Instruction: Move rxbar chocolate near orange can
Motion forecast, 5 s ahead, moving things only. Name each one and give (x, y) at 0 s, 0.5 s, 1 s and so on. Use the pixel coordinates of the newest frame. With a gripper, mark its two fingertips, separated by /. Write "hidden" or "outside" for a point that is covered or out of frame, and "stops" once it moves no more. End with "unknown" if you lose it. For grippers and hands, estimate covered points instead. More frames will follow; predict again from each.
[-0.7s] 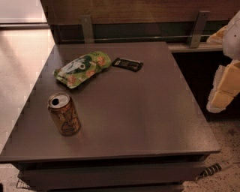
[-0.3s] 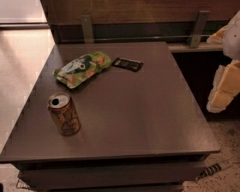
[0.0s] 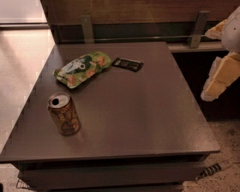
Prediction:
robot gripper with yellow fingers: (205, 98)/(206, 34) (183, 76)/(189, 21) (169, 64)/(178, 16) (160, 62)/(169, 20) (148, 69)/(157, 32) (137, 75)/(145, 45) (128, 79)/(135, 52) (125, 76)/(133, 53) (123, 70)/(130, 54) (123, 65)/(126, 55) (123, 64)/(126, 56)

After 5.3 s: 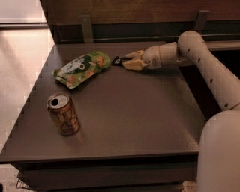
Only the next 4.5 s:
black chocolate rxbar: (127, 62) (131, 57) (136, 50) (139, 48) (137, 61) (135, 75) (124, 93) (117, 102) (115, 102) (113, 107)
robot gripper with yellow fingers: (123, 64)/(126, 56) (127, 59)/(130, 51) (133, 52)/(136, 42) (137, 51)/(139, 40) (135, 65)/(137, 53) (133, 80)/(134, 65) (122, 98)/(124, 84) (114, 108)/(116, 93) (112, 109)/(114, 94) (110, 116)/(114, 96)

